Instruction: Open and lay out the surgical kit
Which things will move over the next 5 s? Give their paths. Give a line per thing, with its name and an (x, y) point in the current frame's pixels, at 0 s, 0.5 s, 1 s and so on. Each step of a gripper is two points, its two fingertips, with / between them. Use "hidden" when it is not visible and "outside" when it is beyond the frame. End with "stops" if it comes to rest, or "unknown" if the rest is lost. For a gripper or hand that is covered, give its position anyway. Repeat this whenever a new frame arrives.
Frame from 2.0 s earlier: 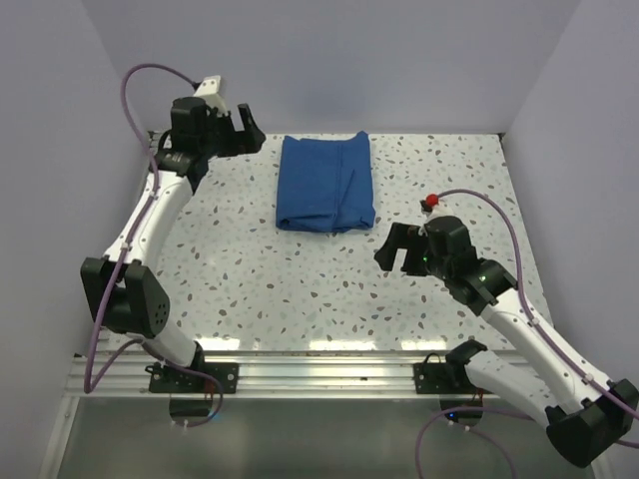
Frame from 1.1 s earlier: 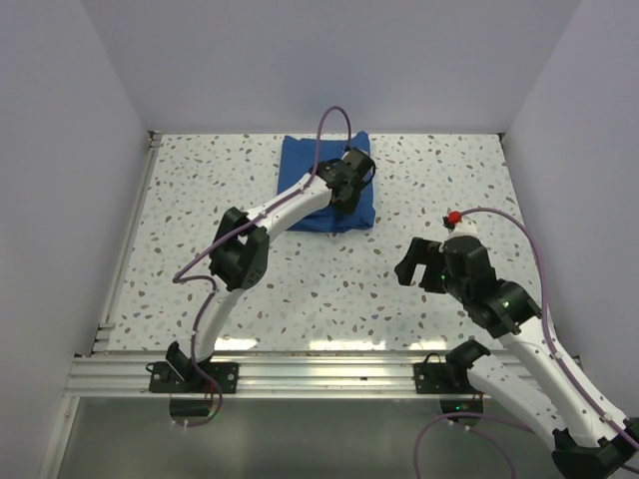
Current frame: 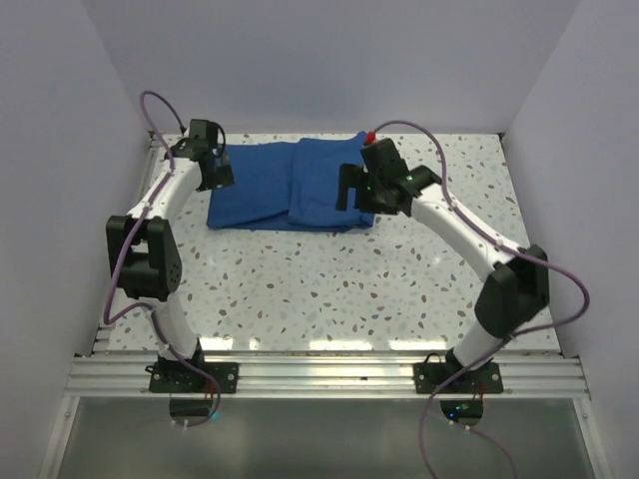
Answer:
blue surgical cloth: (293, 187) (293, 187) (294, 187) (318, 187) (341, 190) stops
robot's left gripper: (190, 193)/(223, 185) (203, 226)/(233, 217) (224, 222)/(225, 222) (222, 220)/(223, 220) (221, 220)/(222, 220) (202, 229)/(231, 220) (216, 229)/(245, 221) (214, 220)/(243, 211) (216, 221)/(245, 212) stops
robot's right gripper: (338, 208)/(371, 211) (280, 195)/(309, 197) (300, 205)/(300, 205) (394, 191)/(394, 191) (471, 222)/(502, 234) (449, 182)/(470, 199) (446, 168)/(462, 185) (414, 155)/(435, 169) (435, 153)/(457, 167) (451, 169)/(469, 183) (455, 173)/(456, 174)

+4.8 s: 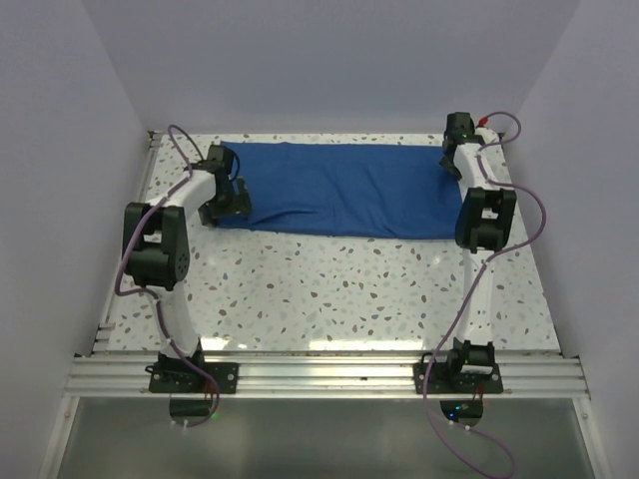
blue surgical cloth: (341, 190) (342, 191) (344, 194) (344, 194) (339, 193) (347, 211) (358, 226) (361, 231) stops
robot's left gripper: (217, 225)/(246, 217) (218, 225)/(246, 217) (218, 225)/(246, 217) (214, 225)/(244, 217) (199, 204)/(231, 192) (182, 216)/(215, 196) (187, 257)/(217, 233) (241, 204)/(271, 188) (263, 191)/(291, 179) (250, 183)/(278, 170) (249, 204)/(277, 192)
robot's right gripper: (452, 171)/(460, 177) (456, 175)/(457, 176) (460, 178)/(464, 182) (456, 186)/(456, 186) (397, 191)/(397, 191) (423, 278)/(423, 278) (435, 318)/(435, 318) (423, 345)/(423, 345) (421, 350)/(421, 350) stops

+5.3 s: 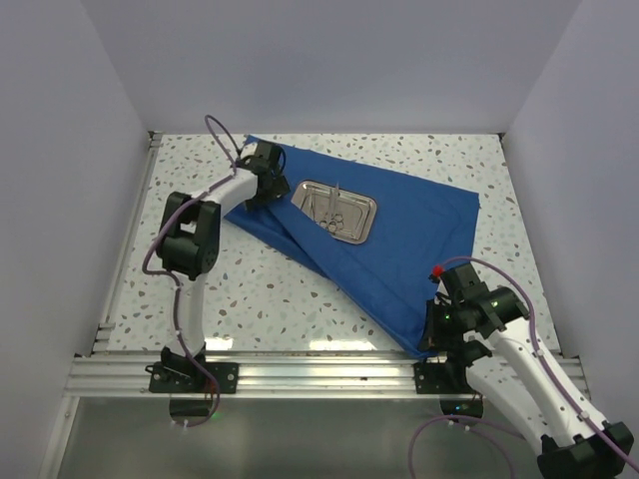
blue surgical cloth: (361, 234) (361, 234) (356, 235) (342, 246) (328, 262) (327, 262) (327, 262) (327, 259) (321, 246) (313, 234) (315, 234)
steel instrument tray: (332, 212) (332, 212) (331, 212) (330, 214) (329, 216) (329, 217) (329, 217) (327, 214) (317, 202) (303, 189) (308, 189)
slim steel tweezers: (303, 204) (303, 204) (301, 205) (300, 207) (299, 210) (299, 211) (299, 211) (298, 208) (289, 199) (274, 189) (278, 189)
slim steel tweezers: (310, 206) (310, 206) (310, 207) (309, 210) (308, 213) (308, 214) (308, 214) (307, 211) (297, 200) (282, 190) (286, 190)
slim steel tweezers: (313, 207) (313, 207) (313, 208) (312, 210) (311, 213) (310, 214) (310, 214) (309, 211) (299, 200) (285, 190) (290, 190)
broad steel forceps: (333, 202) (333, 202) (333, 202) (332, 203) (331, 206) (330, 206) (330, 206) (329, 203) (318, 191) (300, 177) (304, 177)
ring-handled steel scissors: (332, 218) (332, 218) (331, 218) (330, 220) (329, 223) (329, 224) (329, 224) (329, 221) (319, 209) (305, 195) (309, 196)
robot's left gripper: (256, 206)/(281, 194) (273, 185)/(274, 184) (249, 203)/(250, 203) (204, 294)/(236, 280) (188, 269)/(225, 254) (184, 222)/(213, 209) (198, 217)/(221, 206) (214, 208)/(214, 208) (193, 196)/(193, 196) (171, 211)/(191, 197) (184, 161)/(210, 143)
robot's right gripper: (421, 351)/(421, 351) (421, 351)/(421, 351) (421, 333)/(421, 333) (407, 320)/(439, 331) (402, 278)/(437, 294) (447, 230)/(476, 250) (462, 240)/(482, 253) (461, 245)/(461, 245) (441, 203)/(441, 203) (426, 184)/(441, 197) (440, 194)/(461, 209)

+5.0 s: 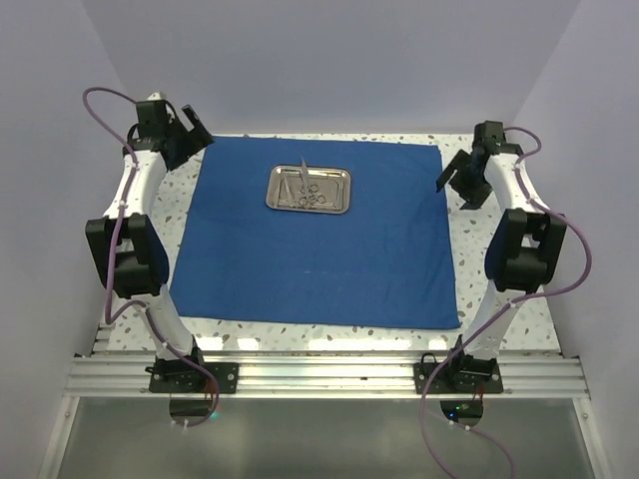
slim steel tweezers: (279, 189) (279, 189) (279, 189) (279, 189) (279, 189) (279, 189) (275, 184) (254, 204) (243, 252) (243, 265) (243, 265)
robot's left gripper: (187, 158)/(212, 140) (217, 111)/(242, 97) (274, 174)/(279, 173) (279, 184)/(284, 183) (274, 184)/(280, 184) (276, 189)/(279, 189) (276, 188)/(276, 188) (257, 182)/(257, 182) (224, 254)/(252, 252) (245, 188)/(271, 184) (266, 184)/(288, 181)
robot's right gripper: (439, 192)/(461, 207) (418, 219)/(442, 232) (420, 221)/(444, 233) (418, 224)/(442, 236) (417, 227)/(441, 239) (417, 228)/(441, 240) (418, 231)/(441, 243) (421, 222)/(446, 234) (418, 253)/(443, 266) (420, 256)/(445, 269) (424, 255)/(451, 268)

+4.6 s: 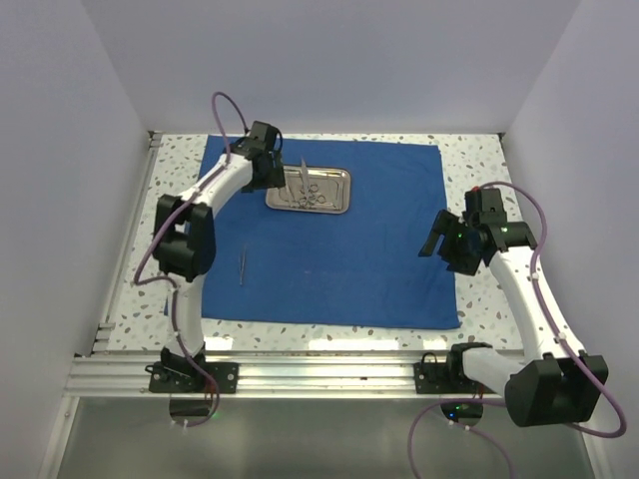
steel instrument tray: (309, 189) (309, 189) (311, 190) (318, 190) stops
slim steel tweezers: (287, 190) (287, 190) (289, 190) (295, 190) (298, 191) (298, 191) (298, 191) (298, 191) (297, 190) (273, 188) (247, 270)
slim steel tweezers: (291, 190) (291, 190) (293, 190) (300, 190) (303, 191) stops
ring-handled steel scissors: (310, 196) (311, 196) (313, 196) (320, 196) stops
robot's left gripper: (253, 190)/(277, 186) (268, 185)/(288, 182) (270, 186)/(281, 185) (280, 189)/(291, 188) (292, 178)/(307, 176) (293, 185)/(304, 184) (290, 194)/(300, 193) (292, 190)/(305, 189) (296, 183)/(296, 183) (280, 190)/(280, 190) (239, 262)/(257, 263)
robot's right gripper: (421, 254)/(447, 267) (424, 258)/(450, 271) (425, 263)/(451, 276) (425, 264)/(451, 276) (423, 265)/(450, 276) (422, 265)/(448, 277) (421, 266)/(448, 278) (423, 267)/(449, 279) (423, 267)/(451, 279) (420, 267)/(447, 278) (418, 265)/(444, 277)

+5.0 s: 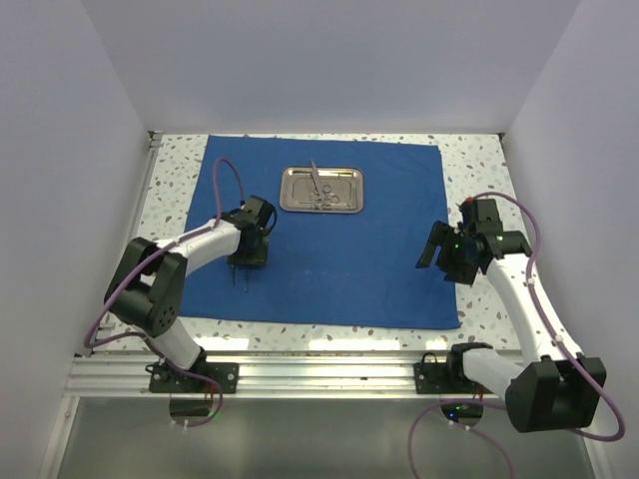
slim steel tweezers: (308, 191) (308, 191) (308, 191) (301, 191) (291, 198) (260, 227) (260, 252) (260, 264) stops
robot's left gripper: (238, 262)/(257, 263) (270, 181)/(291, 181) (293, 185)/(311, 185) (297, 184)/(300, 184) (293, 191)/(293, 191) (258, 226)/(258, 226) (233, 248)/(266, 247) (240, 209)/(275, 207) (240, 233)/(274, 230) (225, 248)/(260, 242) (218, 257)/(254, 252)
robot's right gripper: (418, 265)/(444, 277) (419, 267)/(446, 279) (426, 271)/(453, 284) (426, 273)/(453, 285) (423, 271)/(450, 283) (418, 269)/(444, 281) (416, 269)/(442, 280) (377, 207)/(402, 216) (339, 160)/(353, 163) (344, 178)/(356, 179) (352, 177)/(356, 178)

